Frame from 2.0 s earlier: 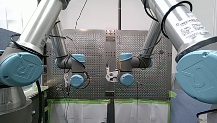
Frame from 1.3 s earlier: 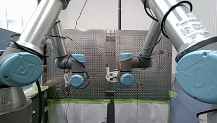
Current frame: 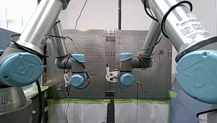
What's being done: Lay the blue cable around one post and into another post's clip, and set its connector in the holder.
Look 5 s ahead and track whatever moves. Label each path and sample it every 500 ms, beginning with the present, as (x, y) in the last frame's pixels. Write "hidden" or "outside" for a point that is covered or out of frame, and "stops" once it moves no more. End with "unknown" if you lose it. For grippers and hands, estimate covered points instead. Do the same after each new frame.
blue cable: (76, 94) (76, 94) (76, 95) (76, 96) (76, 97) (76, 97) (75, 96) (75, 92) (74, 88) (74, 84) (73, 81)
robot's left gripper: (85, 75) (85, 75) (85, 75) (84, 79) (84, 80) (84, 80) (82, 78) (82, 71) (80, 62) (75, 54) (72, 43)
robot's right gripper: (118, 73) (118, 73) (118, 73) (118, 81) (118, 81) (118, 81) (115, 78) (115, 68) (113, 53) (111, 38) (107, 36)

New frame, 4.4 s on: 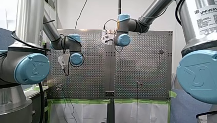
blue cable: (74, 85) (73, 82) (72, 79) (71, 77) (70, 75) (69, 75) (69, 75) (69, 74) (69, 75) (70, 76) (71, 77)
robot's left gripper: (76, 56) (73, 44) (68, 38) (61, 29) (60, 29) (59, 30) (56, 32) (58, 36) (61, 39) (63, 42) (63, 44)
robot's right gripper: (111, 41) (108, 34) (104, 35) (101, 31) (98, 29) (98, 28) (97, 30) (99, 30) (100, 31) (103, 36) (104, 41)

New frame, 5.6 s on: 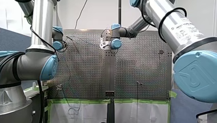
blue cable: (74, 76) (76, 74) (78, 71) (80, 69) (82, 68) (83, 68) (85, 67) (88, 66) (92, 66) (94, 67) (96, 68)
robot's right gripper: (109, 47) (115, 52) (124, 56) (134, 60) (137, 73) (142, 84) (148, 88) (156, 91) (162, 94) (168, 95) (174, 98)

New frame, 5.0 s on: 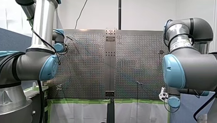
blue cable: (96, 68) (95, 70) (93, 72) (92, 73) (91, 74) stops
robot's left gripper: (65, 49) (64, 49) (64, 50) (66, 52) (65, 52) (64, 51) (65, 52) (65, 55) (64, 52) (62, 52) (62, 50)
robot's right gripper: (174, 98) (170, 94) (165, 93) (161, 93) (158, 93) stops

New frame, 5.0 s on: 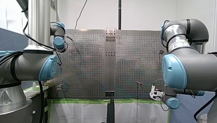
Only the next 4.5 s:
robot's left gripper: (62, 50) (63, 49) (62, 45) (60, 41) (63, 32) (66, 28) (64, 22) (65, 24) (65, 29) (62, 31)

